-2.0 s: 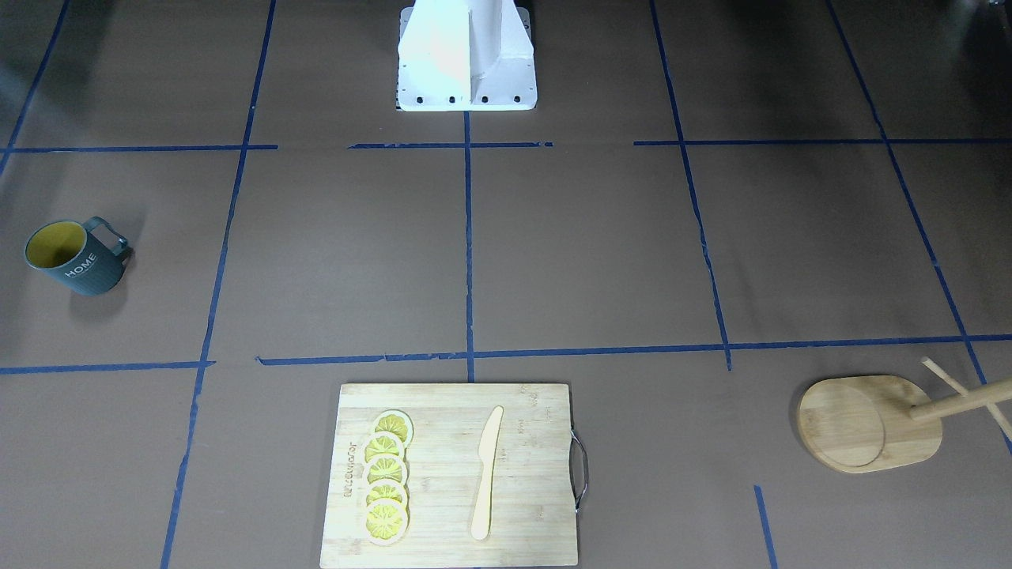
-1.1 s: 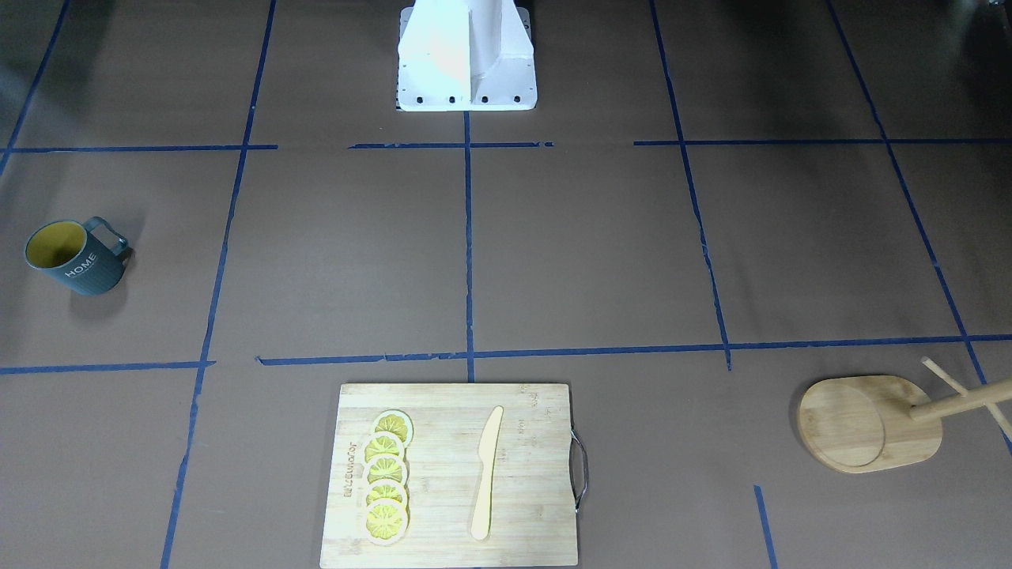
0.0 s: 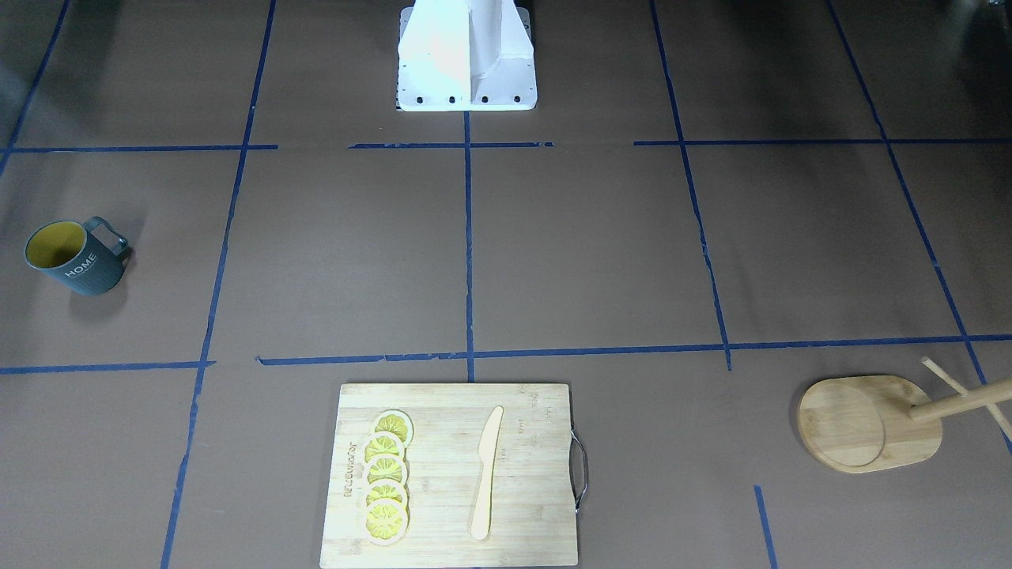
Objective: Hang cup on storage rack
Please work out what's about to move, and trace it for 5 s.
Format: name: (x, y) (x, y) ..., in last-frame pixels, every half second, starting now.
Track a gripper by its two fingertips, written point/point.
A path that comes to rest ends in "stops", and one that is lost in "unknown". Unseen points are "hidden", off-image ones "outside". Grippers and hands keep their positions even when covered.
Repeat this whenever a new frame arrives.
blue mug with yellow interior: (78, 256) (78, 256) (78, 256) (78, 256) (78, 256) (78, 256) (82, 255) (106, 255) (200, 255) (295, 256) (404, 268)
robot's right gripper: outside outside (9, 244)/outside (43, 245)/outside (57, 253)/outside (62, 258)/(3, 257) (56, 261)/(31, 261) (56, 251)/(53, 251) (78, 244)/(75, 244) (252, 250)/(249, 250) (417, 265)/(414, 264)

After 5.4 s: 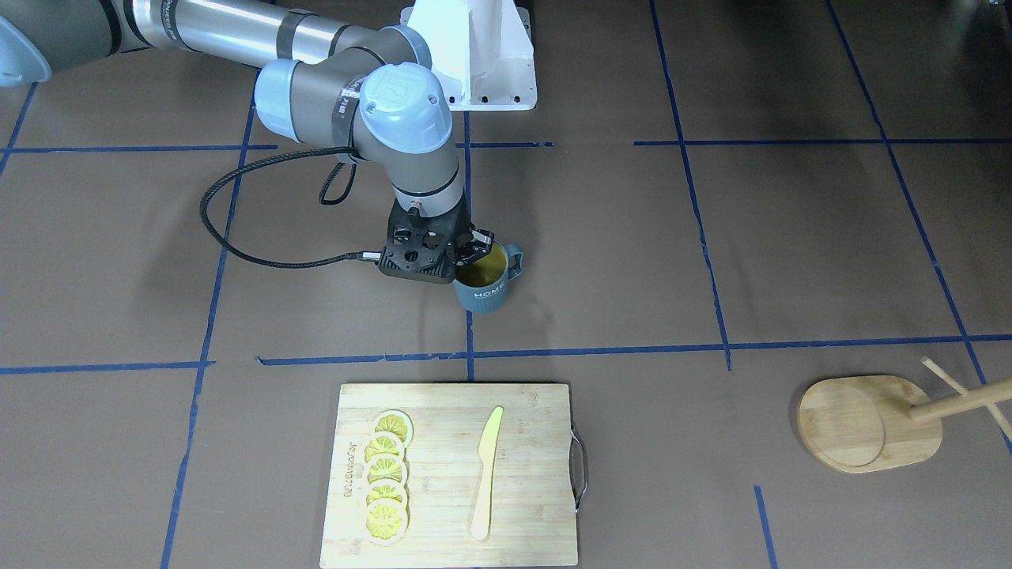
robot's left gripper: outside outside outside outside (1007, 227)/(956, 202) (866, 263)/(819, 219) (693, 268)/(656, 217) (567, 248)/(539, 202) (531, 253)/(503, 211) (531, 270)/(502, 231) (526, 271)/(495, 234)
robot's right gripper: (454, 265)/(452, 264) (458, 255)/(455, 255) (466, 250)/(448, 247) (479, 242)/(422, 234) (373, 246)/(310, 238) (204, 271)/(136, 270) (30, 284)/outside outside outside stops

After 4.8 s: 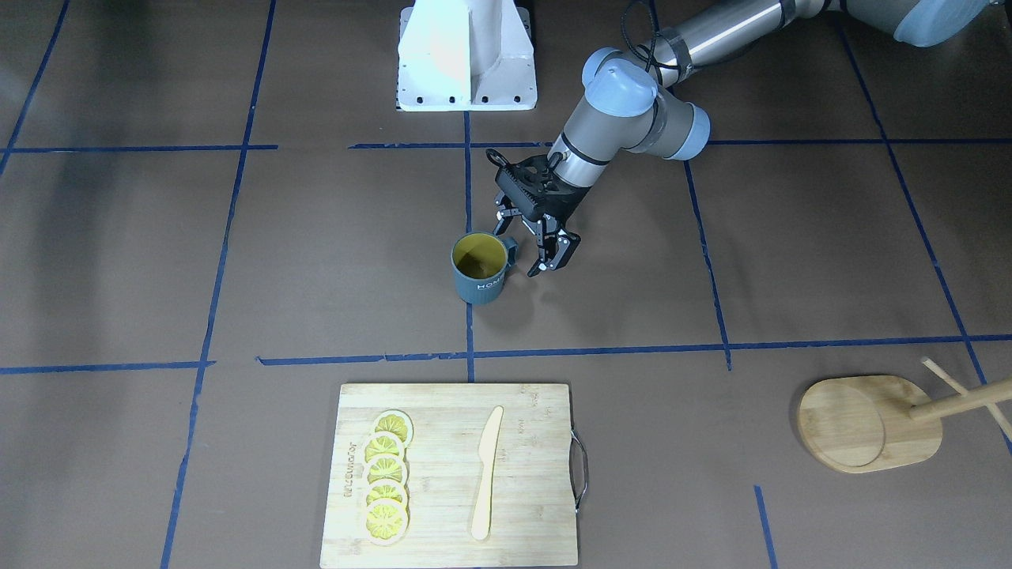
blue mug with yellow interior: (482, 267) (482, 267) (489, 268) (510, 272) (531, 276) (601, 296) (687, 324) (803, 376) (919, 429) (975, 450) (976, 444)
robot's left gripper: (530, 273)/(499, 235) (523, 272)/(494, 236) (505, 260)/(497, 252) (503, 254)/(493, 245) (532, 253)/(520, 245) (582, 265)/(572, 260) (654, 286)/(650, 285) (748, 315)/(752, 317) (898, 395)/(915, 398) (937, 414)/(959, 415) (934, 420)/(956, 422)

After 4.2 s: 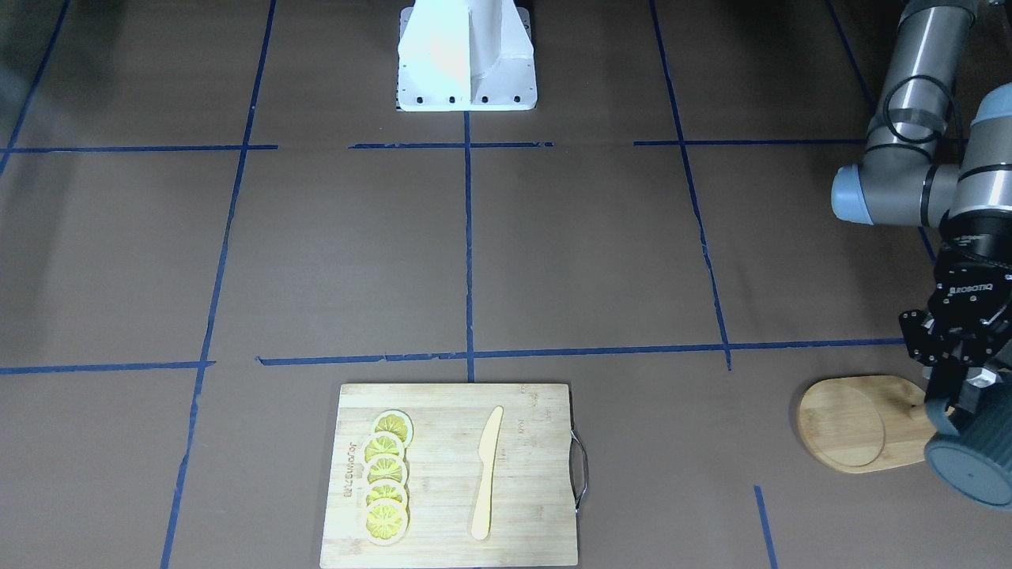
blue mug with yellow interior: (974, 454) (976, 448) (977, 441) (979, 435) (980, 416) (982, 396) (983, 387) (983, 398) (982, 410) stops
robot's left gripper: (935, 409)/(956, 411) (933, 421)/(954, 422) (939, 411)/(960, 412) (948, 395)/(969, 395) (962, 354)/(983, 354) (968, 342)/(989, 341) (957, 345)/(977, 345) (932, 342)/(997, 342) (922, 333)/(1009, 332) (915, 284)/(1003, 280) outside

